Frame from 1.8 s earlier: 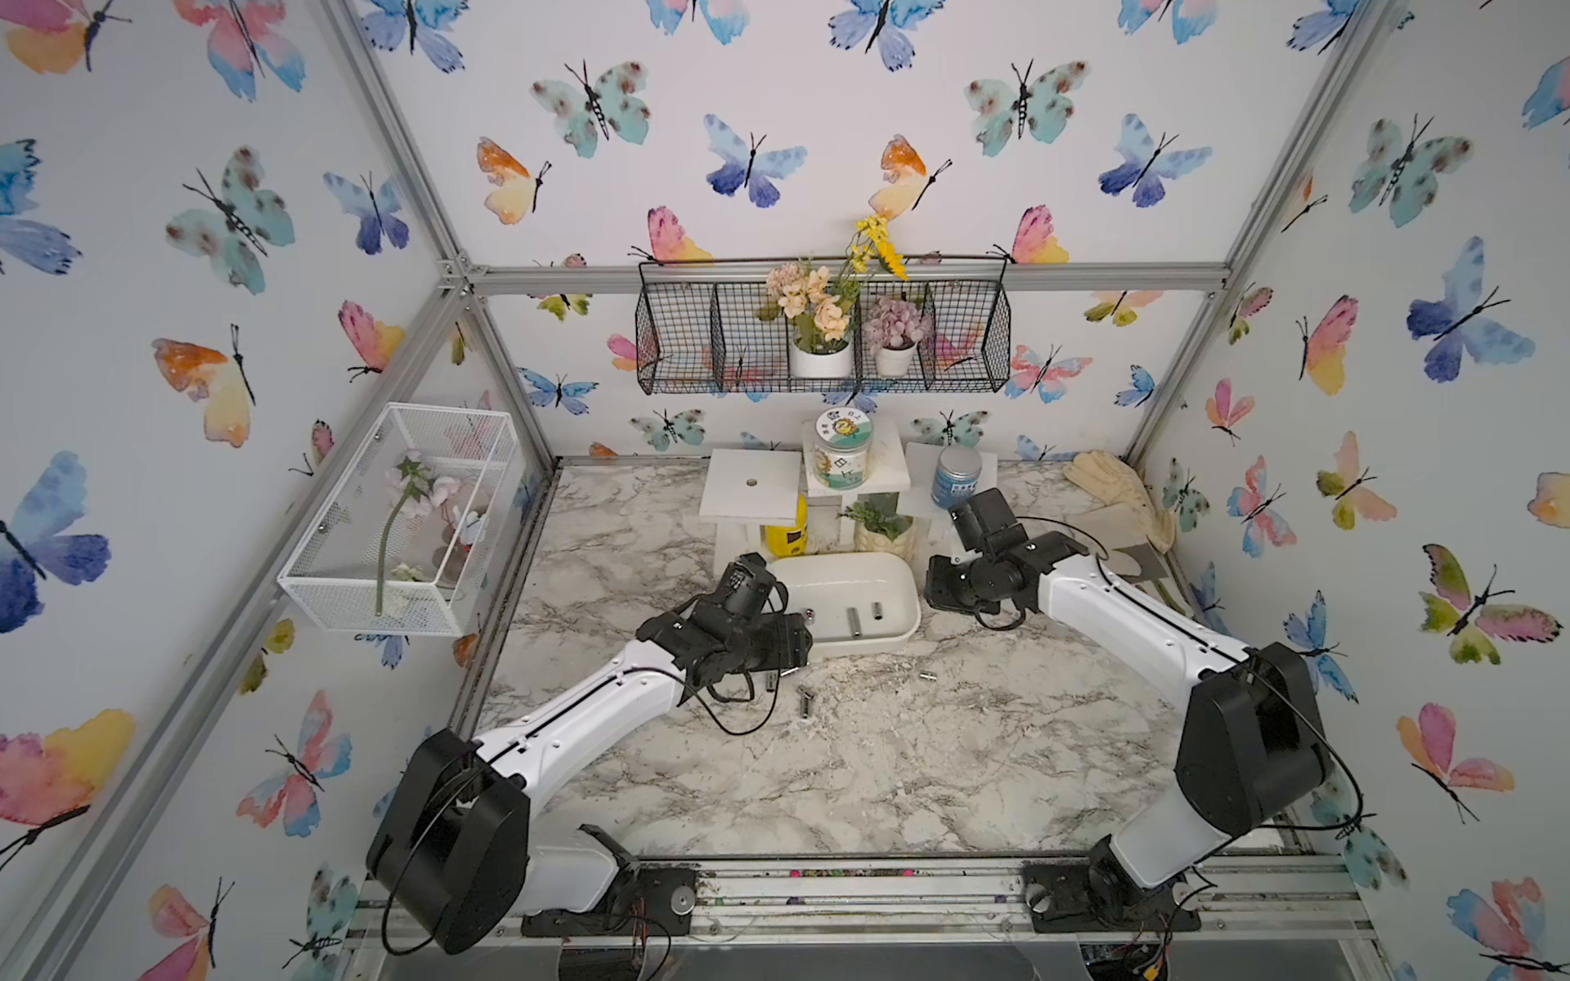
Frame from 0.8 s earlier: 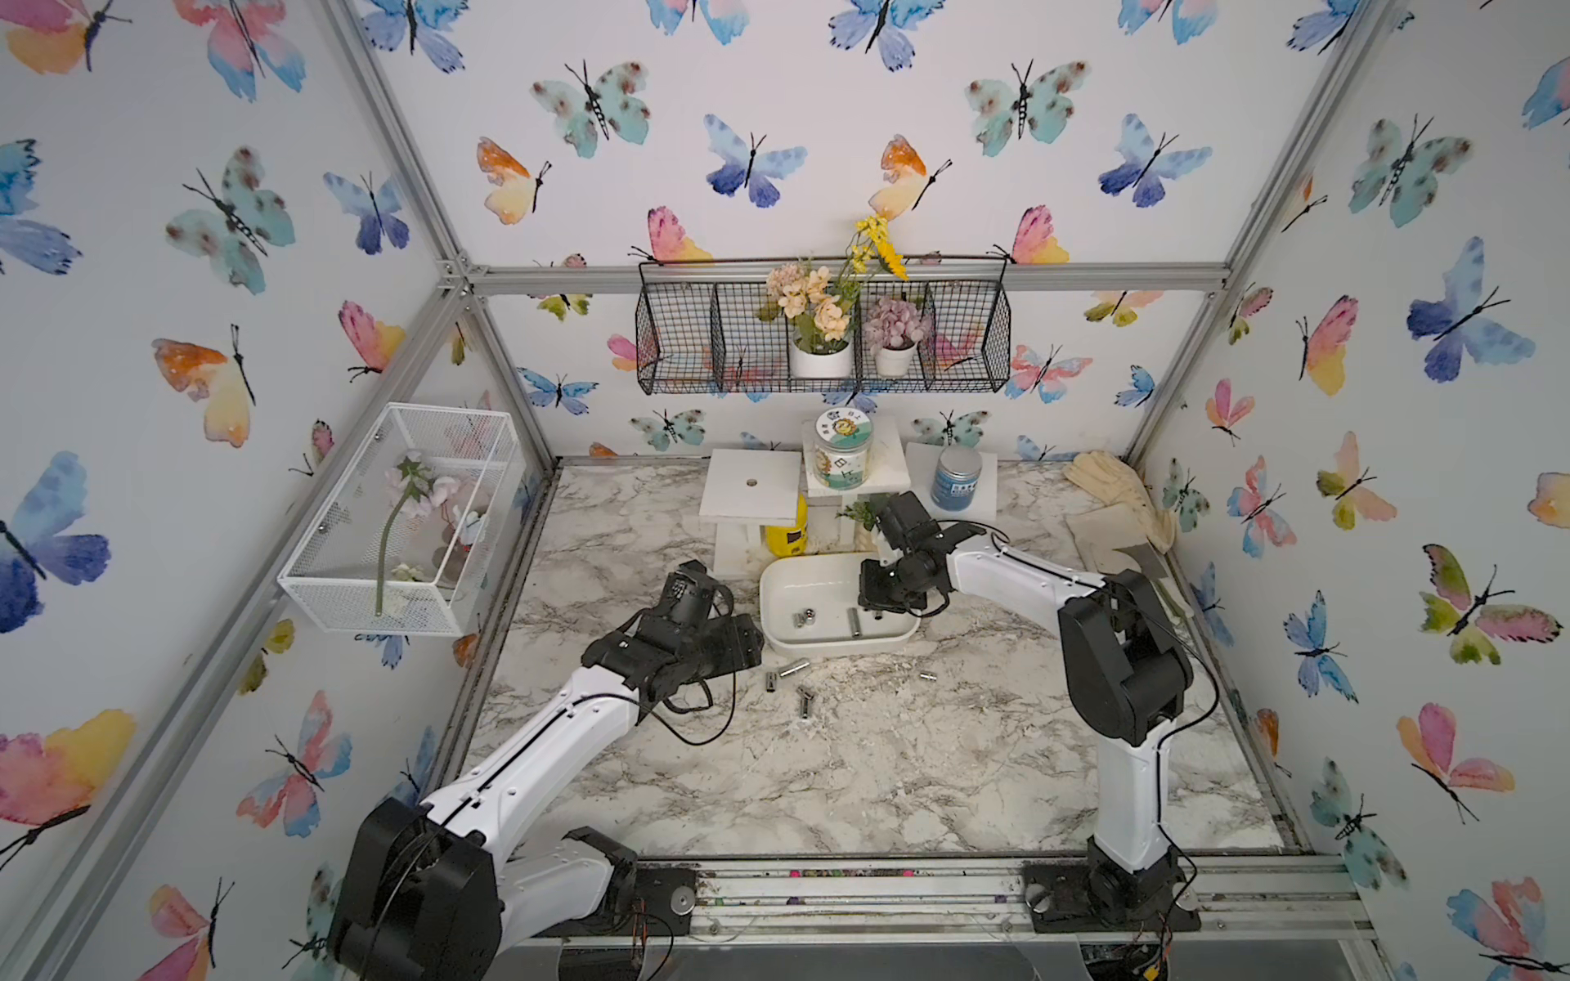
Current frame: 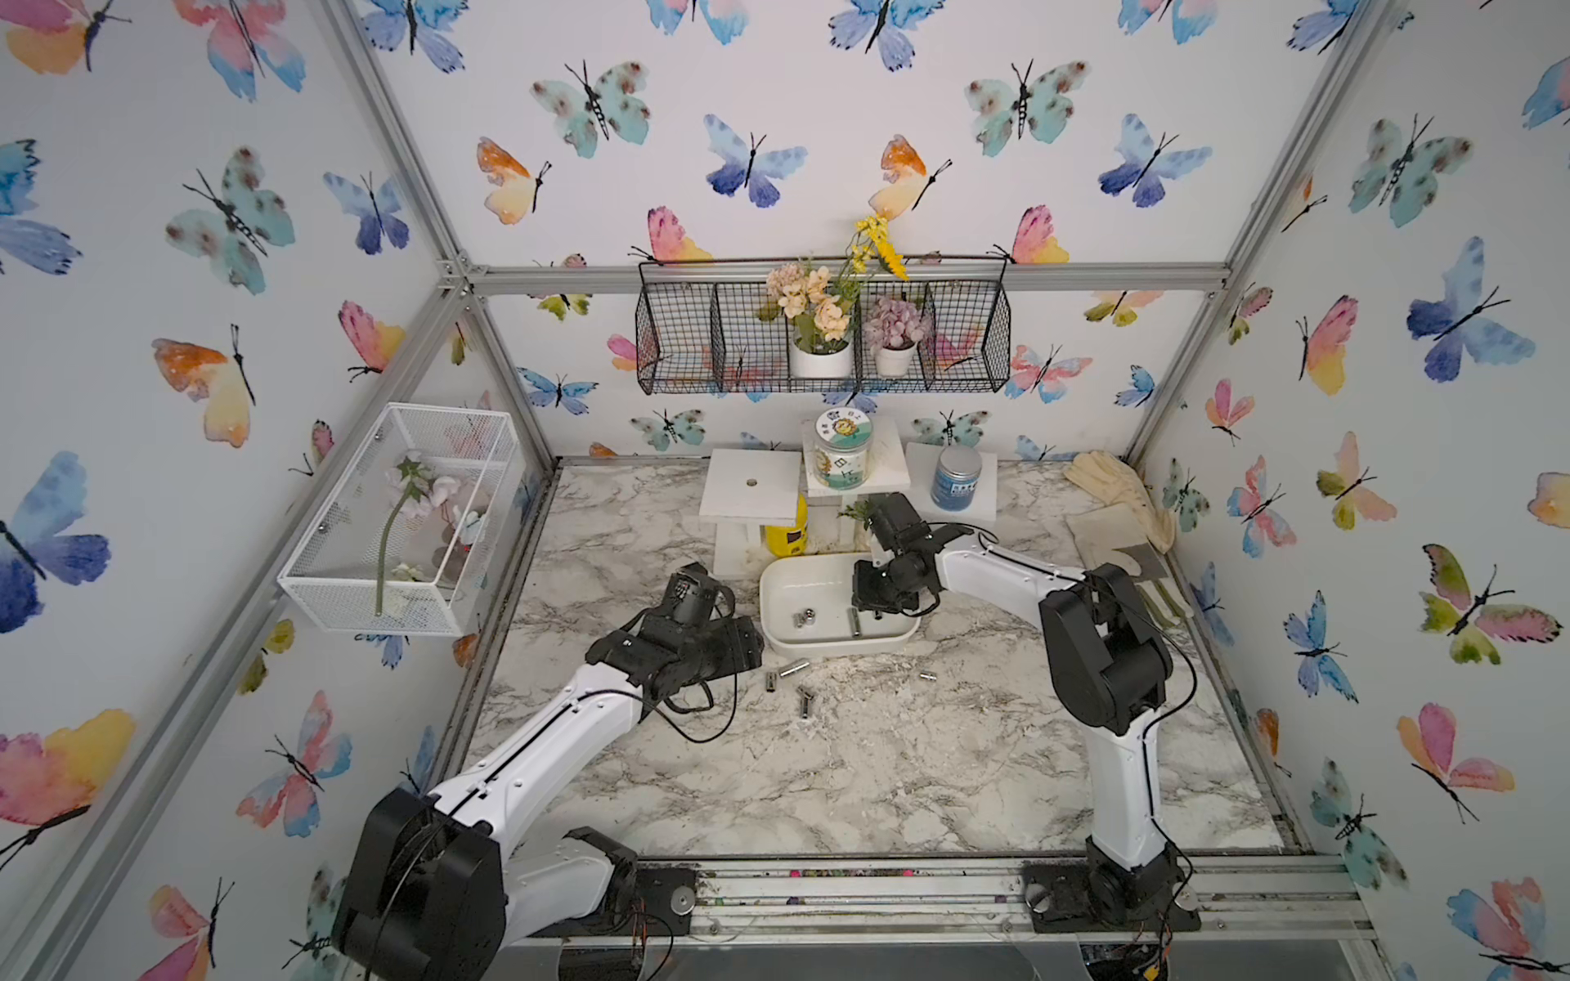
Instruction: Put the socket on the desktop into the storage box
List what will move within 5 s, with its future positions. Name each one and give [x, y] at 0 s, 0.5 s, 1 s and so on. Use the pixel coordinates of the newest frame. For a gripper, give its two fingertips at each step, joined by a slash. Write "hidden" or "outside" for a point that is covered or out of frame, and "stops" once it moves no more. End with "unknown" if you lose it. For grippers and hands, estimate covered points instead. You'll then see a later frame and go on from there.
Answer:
left gripper: [761, 657]/[761, 640] [761, 657]/[761, 640] [761, 657]/[761, 640] [789, 661]/[789, 644] [821, 668]/[821, 651] [839, 672]/[839, 655] [840, 671]/[840, 653] [841, 670]/[841, 652] [841, 670]/[841, 652] [841, 670]/[841, 652] [826, 659]/[826, 642]
right gripper: [856, 611]/[856, 596] [859, 606]/[859, 591] [861, 601]/[861, 586] [883, 607]/[883, 590] [909, 638]/[909, 622] [924, 667]/[924, 653] [925, 679]/[925, 664] [925, 681]/[925, 668] [925, 679]/[925, 670] [924, 676]/[924, 666] [916, 645]/[916, 636]

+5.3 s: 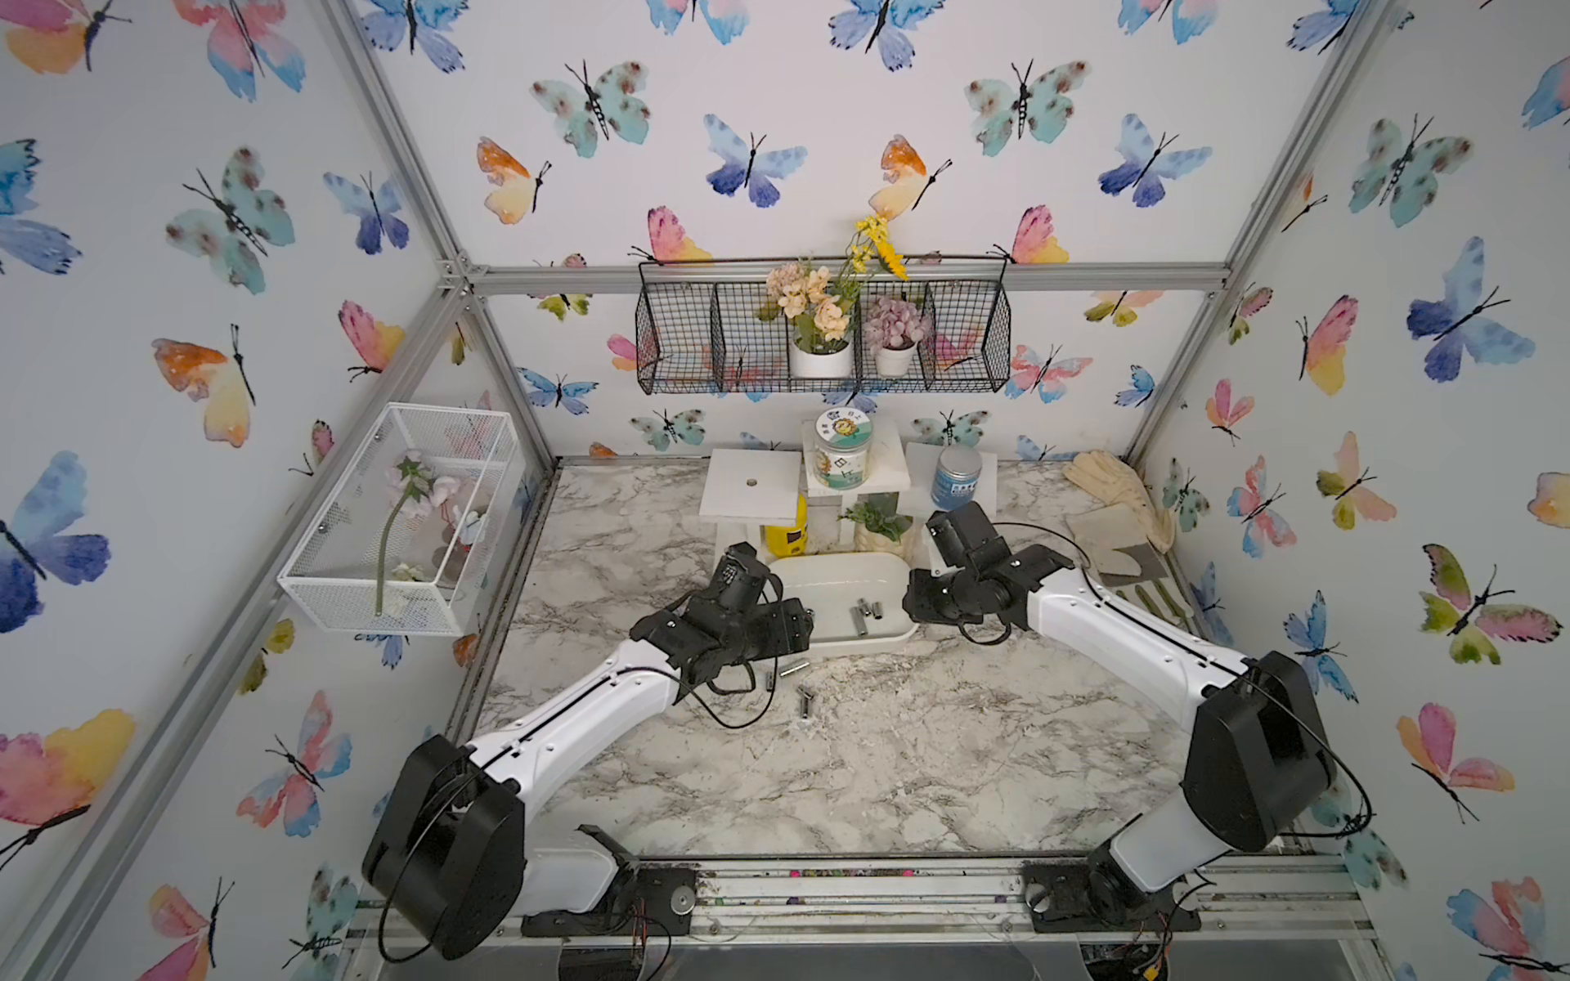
left gripper: [807, 643]/[807, 625] [772, 650]/[772, 631] [762, 654]/[760, 636] [758, 659]/[756, 642] [758, 662]/[756, 645] [757, 664]/[754, 646] [756, 665]/[753, 647] [776, 676]/[775, 657] [790, 691]/[800, 680] [796, 704]/[816, 701] [793, 712]/[815, 707]
right gripper: [908, 613]/[908, 603] [877, 598]/[877, 588] [851, 594]/[851, 584] [838, 597]/[838, 588] [834, 598]/[834, 589] [834, 601]/[833, 589] [837, 603]/[835, 589] [859, 611]/[855, 594] [890, 631]/[884, 614] [914, 649]/[907, 632] [919, 656]/[912, 639]

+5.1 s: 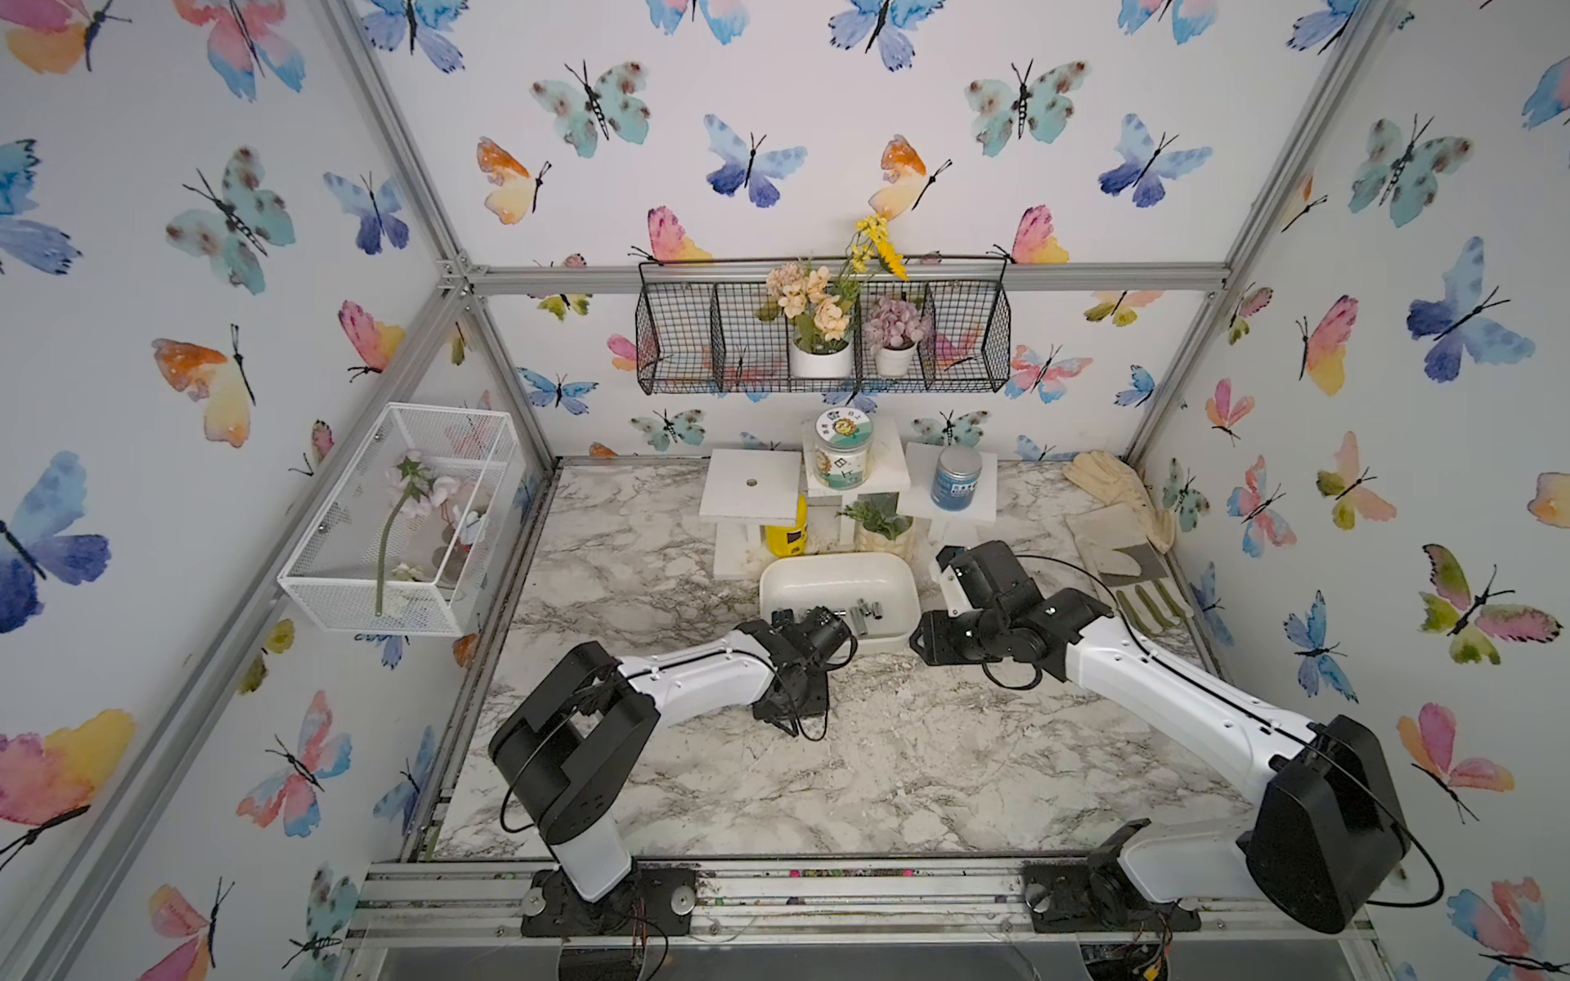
left gripper: [792, 714]/[815, 709] [792, 714]/[815, 709] [797, 711]/[812, 706] [795, 709]/[810, 704] [801, 670]/[815, 665] [813, 635]/[828, 630] [825, 613]/[840, 608] stops

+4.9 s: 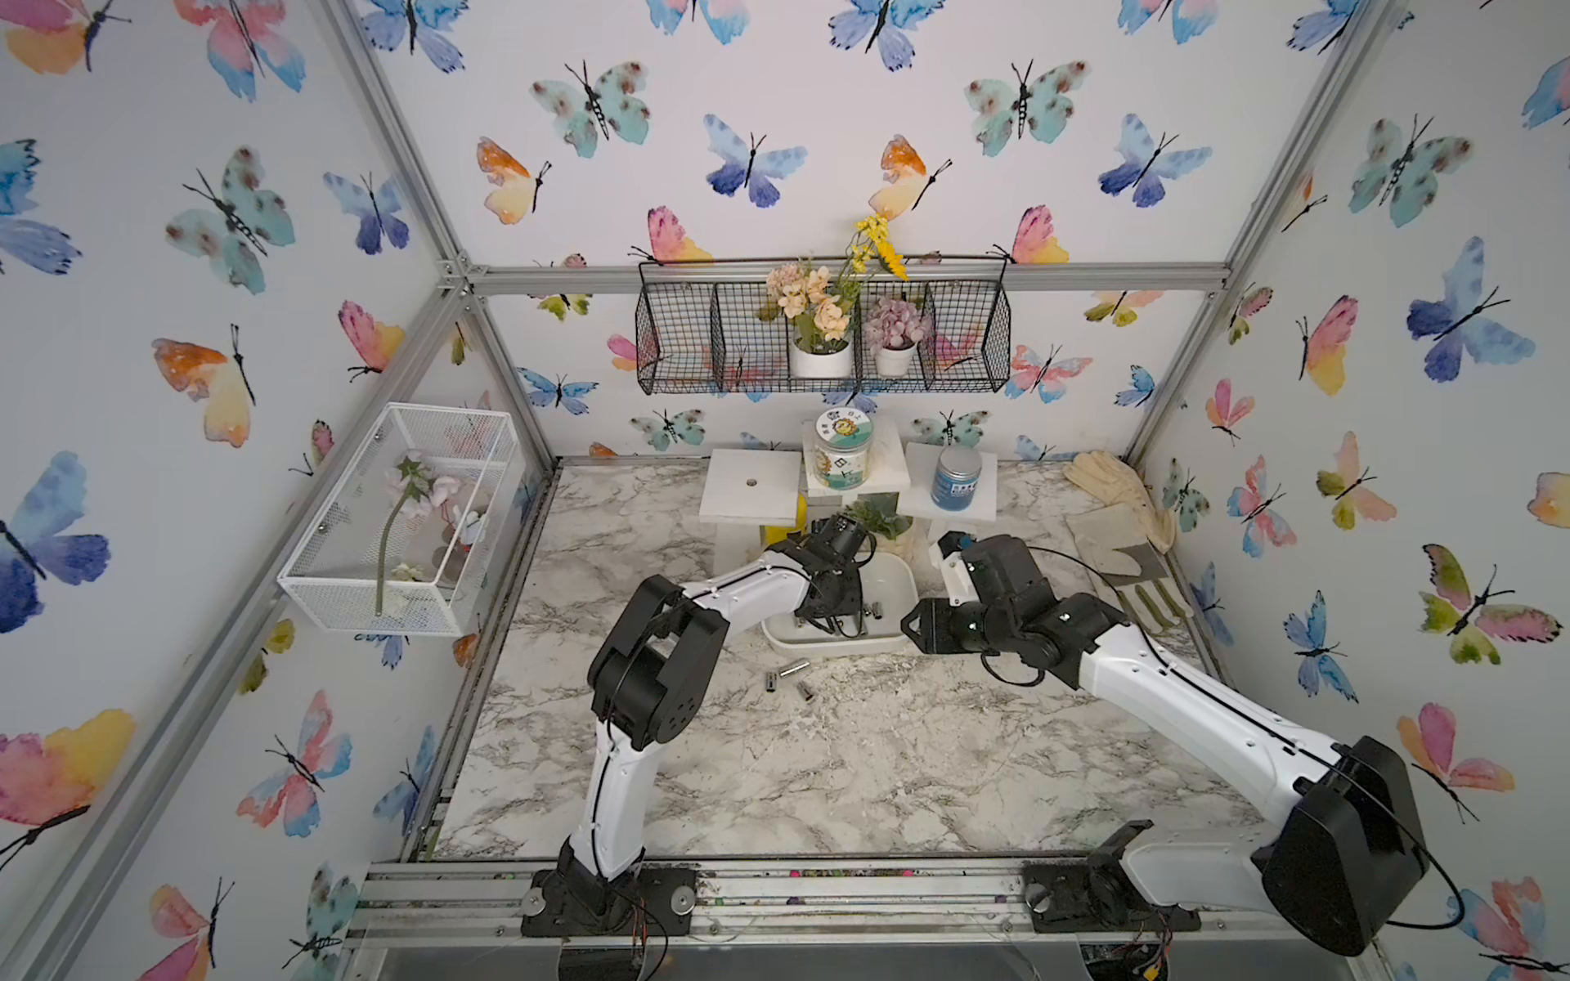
left gripper: [827, 618]/[849, 613] [827, 620]/[849, 616] [806, 637]/[826, 630] [771, 662]/[786, 650] [739, 677]/[752, 663] [723, 684]/[738, 670] [718, 684]/[733, 670] [716, 685]/[731, 671] [714, 689]/[729, 674] [715, 689]/[730, 674] [726, 682]/[741, 668]
right gripper: [910, 643]/[903, 623] [910, 643]/[900, 623] [896, 638]/[888, 621] [858, 657]/[848, 640] [825, 674]/[815, 659] [812, 688]/[801, 674] [808, 697]/[795, 685] [809, 699]/[795, 687] [809, 698]/[798, 687] [809, 695]/[800, 685] [813, 684]/[804, 674]

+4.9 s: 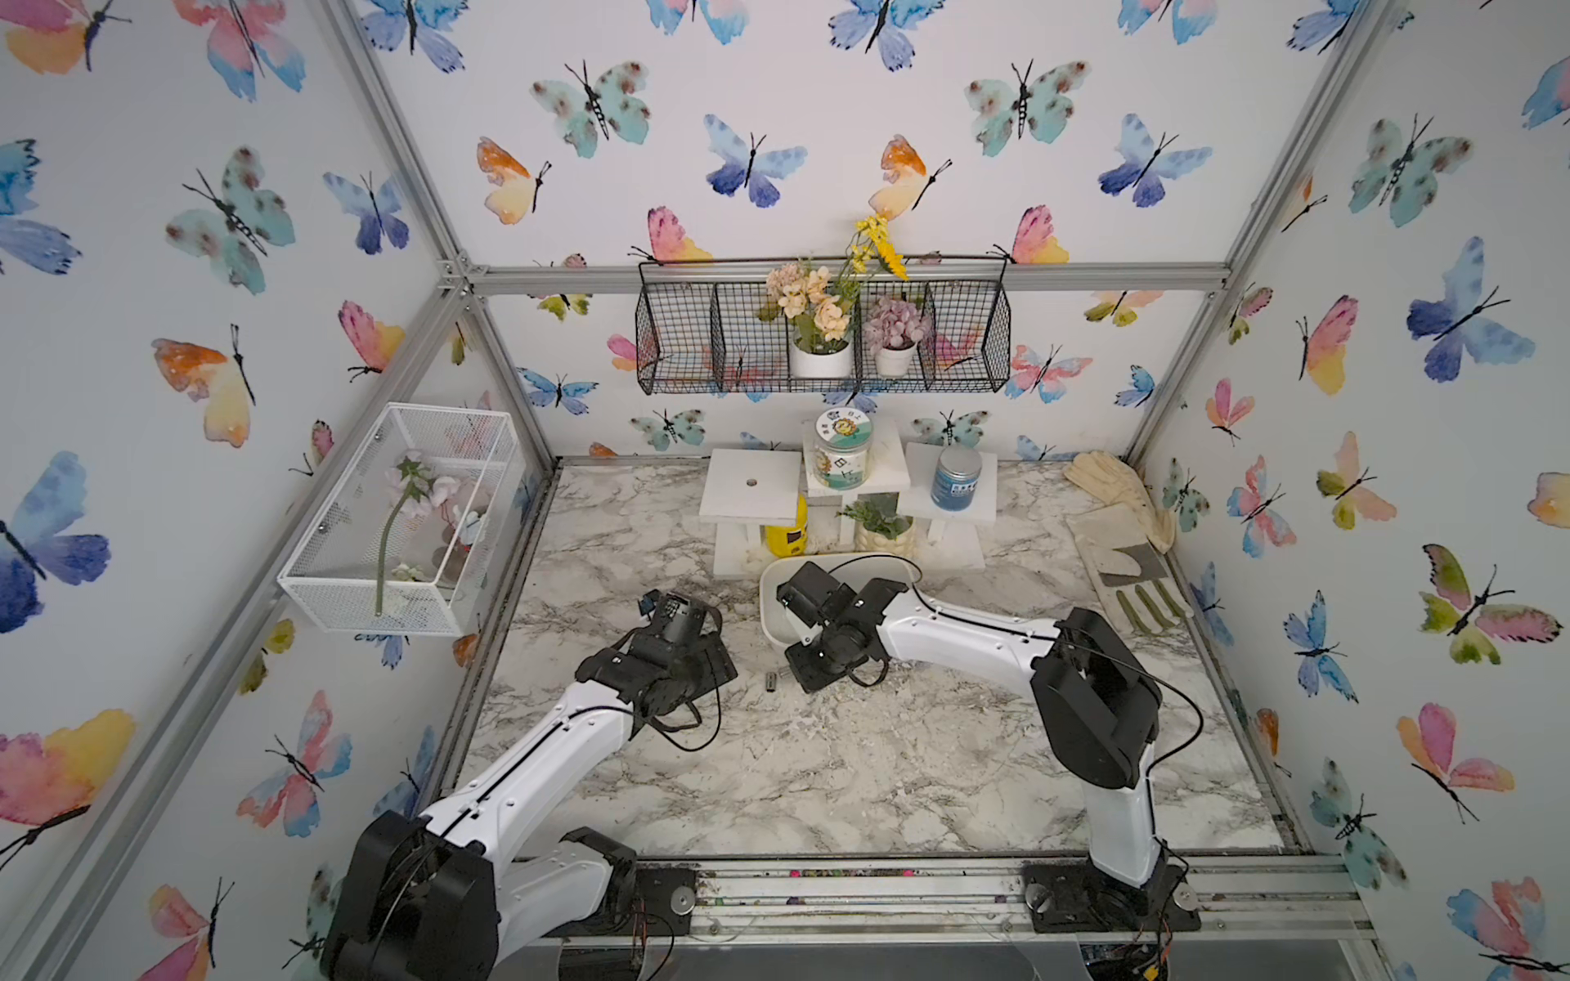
left gripper: [719, 687]/[734, 672] [756, 665]/[770, 650] [782, 657]/[795, 643] [781, 659]/[793, 644] [775, 666]/[789, 651] [766, 671]/[780, 657] [742, 666]/[757, 653] [706, 666]/[722, 654] [662, 678]/[685, 667] [656, 687]/[676, 679] [658, 686]/[670, 681]
right gripper: [809, 689]/[800, 679] [827, 662]/[819, 652] [876, 618]/[871, 608] [884, 618]/[879, 608] [884, 618]/[878, 606] [884, 617]/[876, 602] [889, 622]/[880, 605] [844, 646]/[832, 629] [809, 671]/[797, 654] stops

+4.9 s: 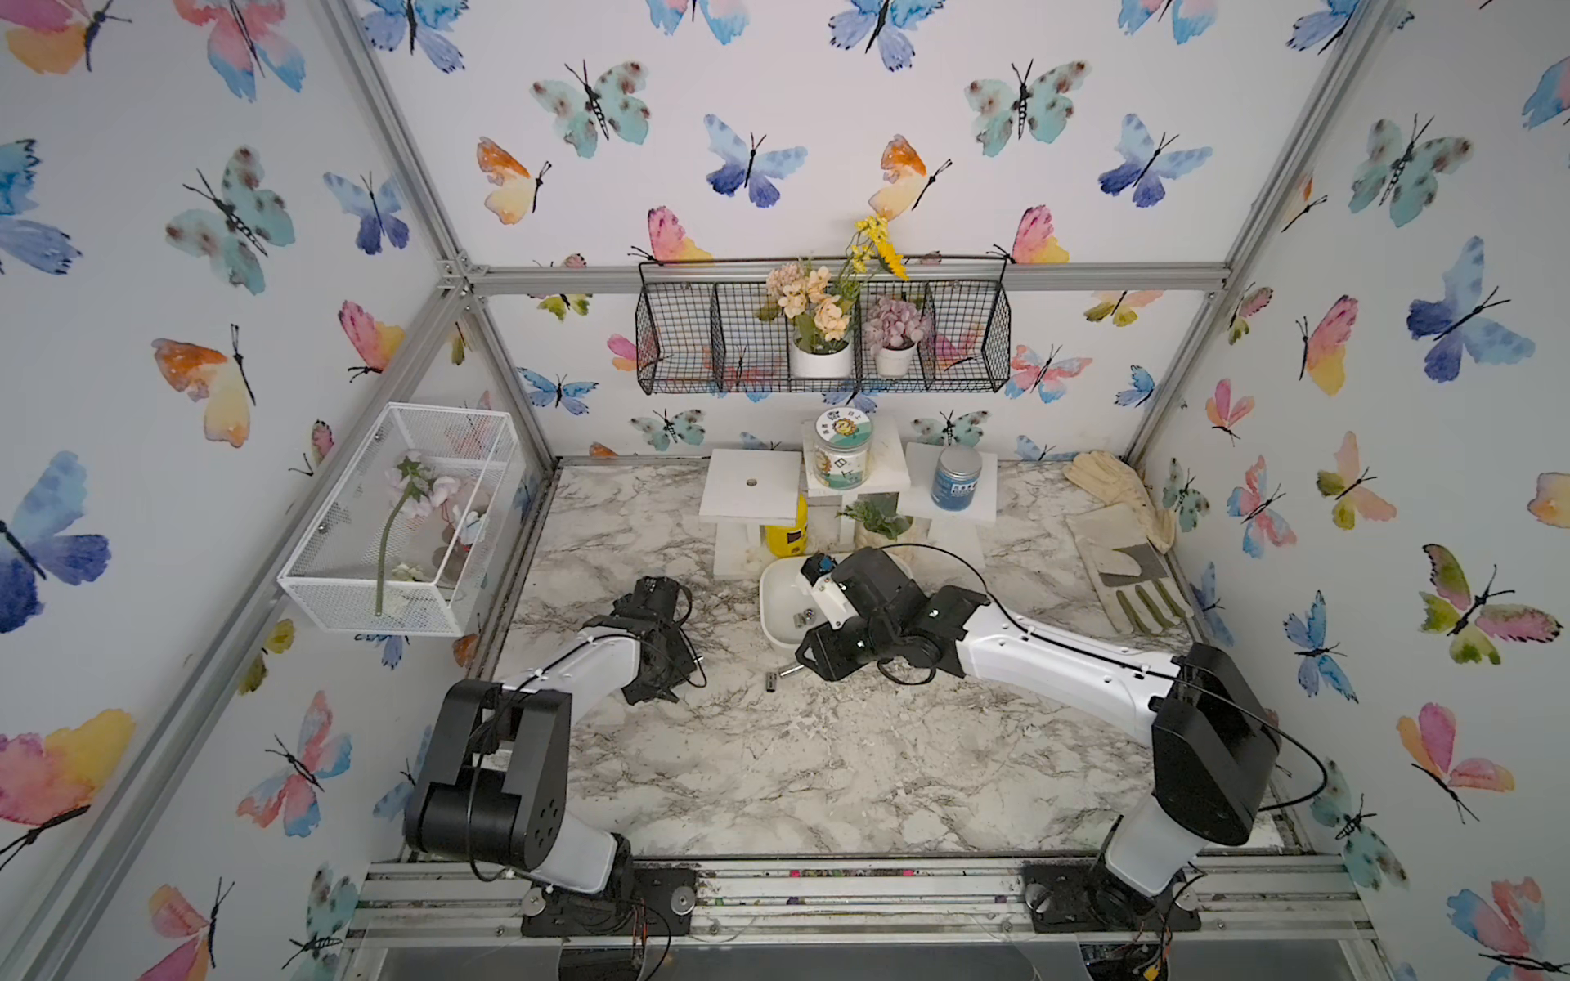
left gripper: [658, 687]/[670, 682] [658, 685]/[670, 680] [666, 671]/[678, 666] [727, 633]/[739, 628] [788, 612]/[801, 607] [807, 614]/[819, 609] [815, 616]/[831, 611] [810, 620]/[832, 615] [800, 630]/[822, 625] [761, 647]/[783, 638] [706, 655]/[726, 644]
right gripper: [809, 670]/[797, 652] [809, 668]/[797, 651] [812, 667]/[799, 650] [828, 669]/[816, 652] [861, 658]/[849, 641] [873, 660]/[861, 642] [881, 662]/[868, 643] [880, 663]/[868, 643] [871, 662]/[859, 643] [850, 657]/[838, 640] [837, 657]/[825, 640]

